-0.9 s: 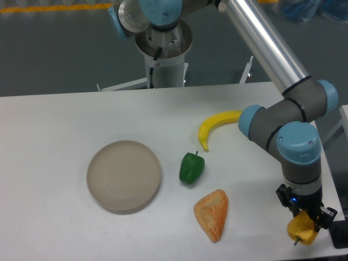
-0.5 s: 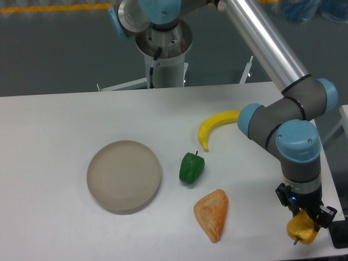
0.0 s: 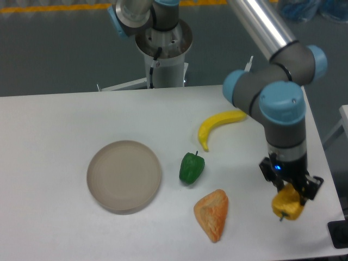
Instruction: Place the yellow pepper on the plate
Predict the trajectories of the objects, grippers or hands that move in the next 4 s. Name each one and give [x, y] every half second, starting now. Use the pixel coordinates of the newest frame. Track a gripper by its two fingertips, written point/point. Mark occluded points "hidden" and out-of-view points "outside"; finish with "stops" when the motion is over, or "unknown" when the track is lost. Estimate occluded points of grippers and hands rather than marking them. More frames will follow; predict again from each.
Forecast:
yellow pepper: [289, 201] [239, 163] [176, 164] [147, 175] [135, 174] [130, 174] stops
gripper: [303, 203]/[288, 196] [248, 159]/[233, 155] [185, 160]/[171, 157] [154, 172]/[141, 170] [145, 171]/[133, 168] [136, 171]/[125, 166] [143, 172]/[117, 162] [165, 172]/[136, 164] [235, 163]/[204, 155]

